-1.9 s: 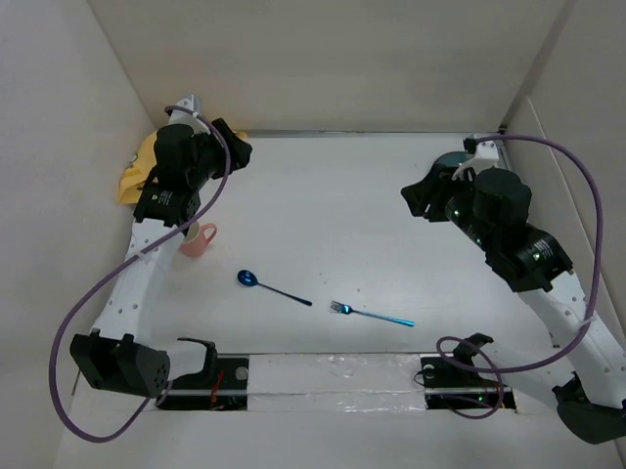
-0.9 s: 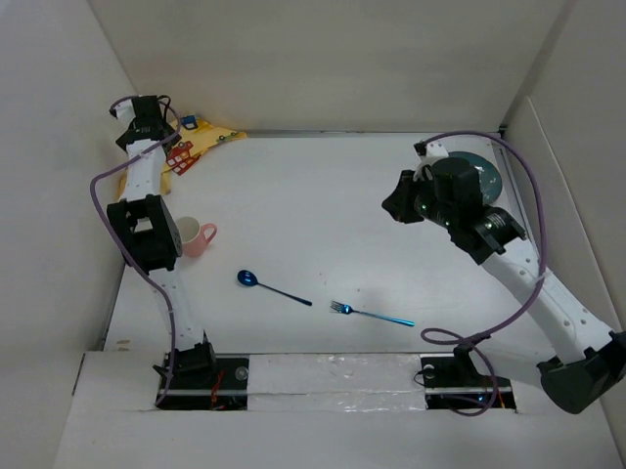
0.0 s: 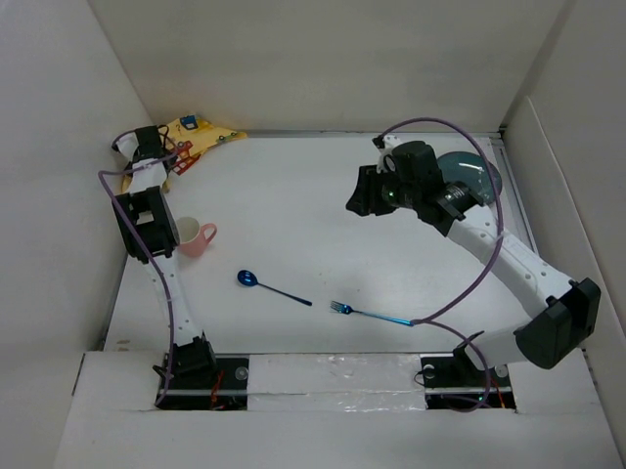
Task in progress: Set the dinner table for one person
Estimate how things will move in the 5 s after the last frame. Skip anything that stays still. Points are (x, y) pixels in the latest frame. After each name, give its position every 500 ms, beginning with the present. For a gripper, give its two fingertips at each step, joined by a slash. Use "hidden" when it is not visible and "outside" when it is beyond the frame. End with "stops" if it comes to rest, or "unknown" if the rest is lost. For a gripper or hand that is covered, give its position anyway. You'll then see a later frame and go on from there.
yellow car-print placemat: (176, 152) (186, 152) (265, 169) (310, 193) (312, 204) (309, 207) (309, 207) (310, 207) (318, 211) (325, 215) (327, 216)
robot's left gripper: (153, 182)/(165, 165) (184, 162)/(185, 160) (298, 137)/(300, 136) (329, 225)/(331, 225) (285, 223)/(310, 225) (274, 262)/(299, 259) (281, 269)/(301, 266) (297, 269)/(299, 269) (281, 246)/(283, 246) (298, 277)/(322, 281) (283, 276)/(309, 277)
robot's right gripper: (346, 205)/(358, 203) (326, 218)/(333, 217) (359, 185)/(359, 185) (383, 189)/(399, 194) (389, 210)/(402, 217) (388, 201)/(398, 208) (386, 197)/(392, 202) (384, 192)/(384, 192) (390, 169)/(390, 169) (401, 218)/(401, 218) (403, 216)/(403, 216)

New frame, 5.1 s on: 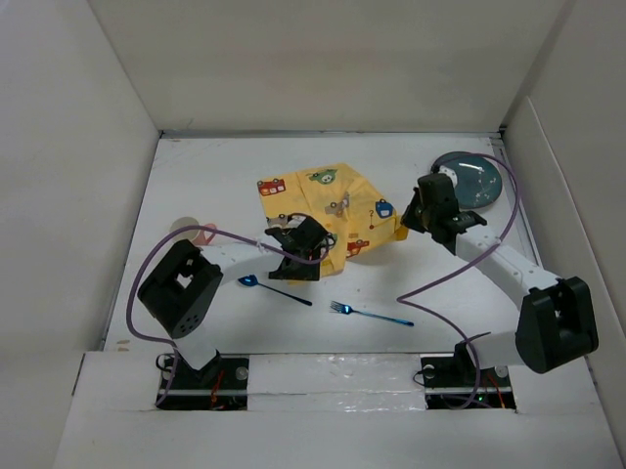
yellow car-print placemat: (327, 216) (331, 215) (343, 191) (332, 150) (320, 135) (324, 201) (323, 212) stops
robot's left gripper: (283, 276)/(309, 278) (298, 274)/(300, 274) (248, 141)/(251, 140) (241, 82)/(243, 80) (228, 144)/(230, 143) (235, 238)/(237, 237) (233, 256)/(235, 255) (222, 253)/(241, 244) (252, 212)/(268, 208) (276, 245)/(294, 242) (272, 246)/(290, 243)
robot's right gripper: (404, 216)/(404, 216) (412, 211)/(412, 211) (431, 166)/(431, 166) (416, 73)/(416, 73) (410, 140)/(410, 140) (393, 239)/(393, 239) (396, 253)/(396, 253) (404, 231)/(421, 238) (420, 252)/(421, 252) (413, 207)/(426, 213) (419, 236)/(427, 239)

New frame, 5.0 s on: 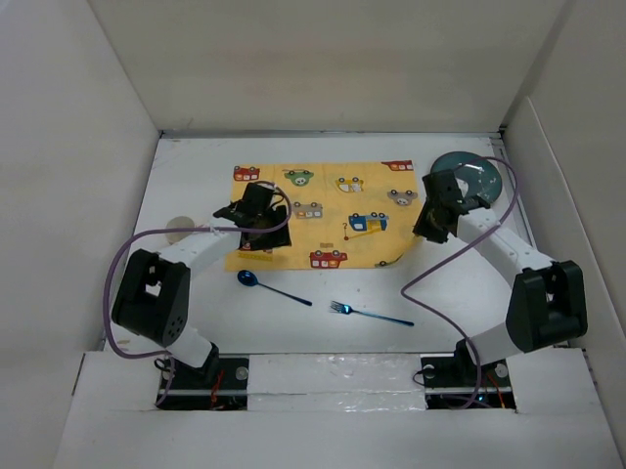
dark teal plate: (466, 180) (466, 180) (466, 180) (466, 178) (455, 167) (402, 153) (323, 204) (318, 209) stops
robot's left gripper: (272, 246)/(290, 243) (291, 220)/(293, 220) (287, 184)/(300, 184) (281, 179)/(297, 179) (270, 172)/(294, 172) (269, 170)/(295, 169) (259, 174)/(286, 173) (256, 183)/(282, 181) (248, 157)/(253, 156) (232, 169)/(245, 166) (209, 171)/(229, 163)
robot's right gripper: (420, 234)/(428, 237) (441, 213)/(441, 213) (469, 206)/(473, 221) (468, 200)/(468, 207) (473, 198)/(473, 198) (405, 176)/(405, 176) (350, 214)/(350, 214) (343, 220)/(344, 221) (345, 215)/(361, 224) (332, 197)/(332, 197) (227, 234)/(238, 228)

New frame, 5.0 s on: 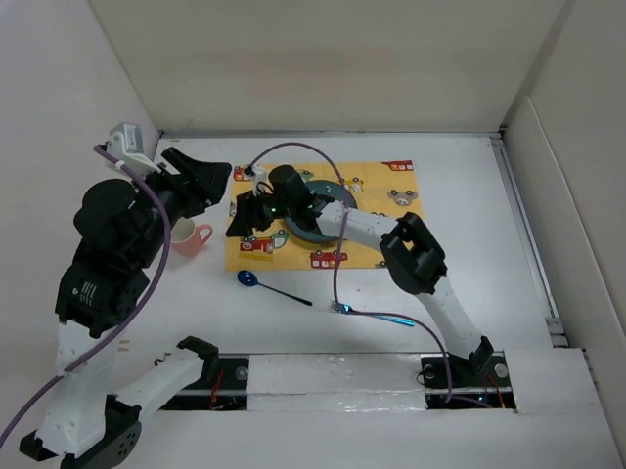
pink mug: (192, 236) (192, 236) (192, 236) (188, 236) (187, 236) (187, 236) (188, 236) (194, 232) (257, 157) (374, 143) (399, 154)
robot's left gripper: (209, 171)/(229, 163) (203, 187)/(224, 180) (201, 195)/(224, 189) (202, 198)/(224, 191) (204, 198)/(226, 192) (202, 201)/(223, 195) (201, 203)/(222, 197) (199, 203)/(219, 198) (206, 182)/(225, 177) (256, 175)/(272, 172) (266, 170)/(283, 167)
robot's right gripper: (227, 234)/(238, 228) (199, 231)/(214, 221) (195, 234)/(207, 227) (202, 249)/(209, 244) (187, 230)/(196, 223) (187, 236)/(199, 226) (193, 242)/(200, 235) (199, 238)/(201, 236) (257, 167)/(259, 166) (391, 142)/(394, 142) (400, 159)/(402, 160)

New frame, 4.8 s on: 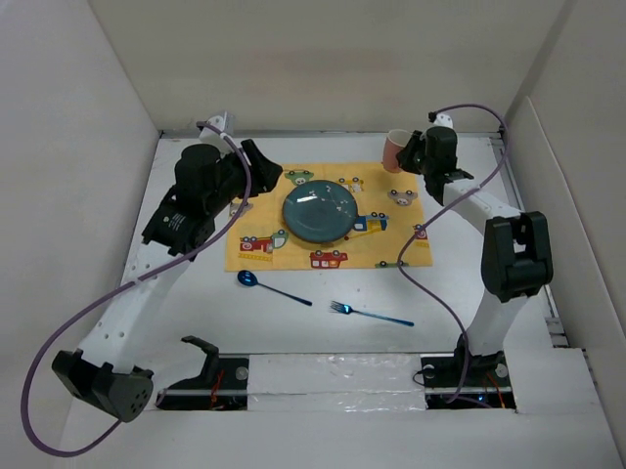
blue spoon: (272, 287) (272, 287) (272, 287) (272, 287) (272, 287) (271, 289) (268, 294) (274, 276) (340, 227) (372, 207) (372, 209)
robot's left gripper: (263, 170)/(280, 167) (268, 173)/(284, 171) (269, 185)/(285, 183) (269, 191)/(279, 190) (238, 149)/(251, 145) (218, 153)/(239, 148) (200, 149)/(223, 143) (206, 148)/(229, 143) (242, 176)/(263, 174) (252, 184)/(271, 182) (254, 184)/(273, 182)
robot's right gripper: (399, 154)/(401, 154) (402, 159)/(404, 160) (400, 162)/(407, 163) (407, 150)/(409, 151) (295, 258)/(298, 256) (271, 290)/(281, 279) (265, 297)/(272, 289) (273, 277)/(273, 277) (366, 187)/(366, 187) (374, 204)/(374, 204) (375, 205)/(380, 205)

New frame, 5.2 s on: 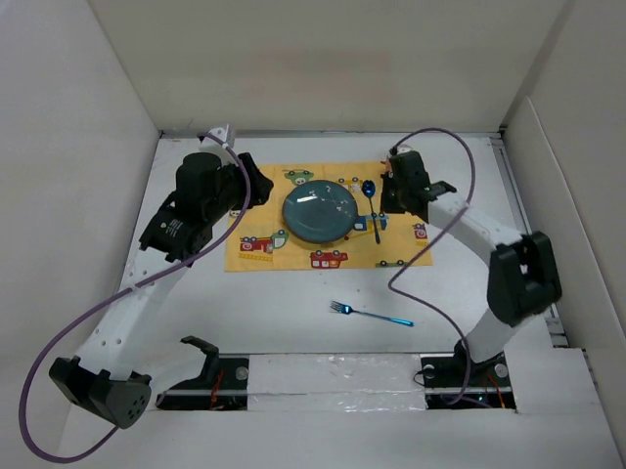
blue fork: (371, 314) (371, 314) (371, 314) (358, 324) (321, 304) (279, 262) (257, 227) (260, 218) (265, 213) stops
robot's left gripper: (256, 184)/(271, 182) (261, 168)/(266, 167) (258, 165)/(263, 164) (252, 164)/(258, 164) (246, 164)/(252, 164) (248, 170)/(254, 169) (252, 187)/(257, 186) (252, 187)/(257, 186) (250, 189)/(257, 188) (241, 174)/(260, 170) (197, 143)/(240, 128)
robot's right gripper: (380, 208)/(380, 208) (370, 310)/(386, 305) (366, 323)/(383, 314) (351, 323)/(353, 322) (326, 316)/(326, 316) (272, 244)/(272, 244) (257, 220)/(257, 220) (264, 205)/(264, 205) (264, 206)/(266, 206) (268, 182)/(270, 182) (462, 133)/(478, 138)

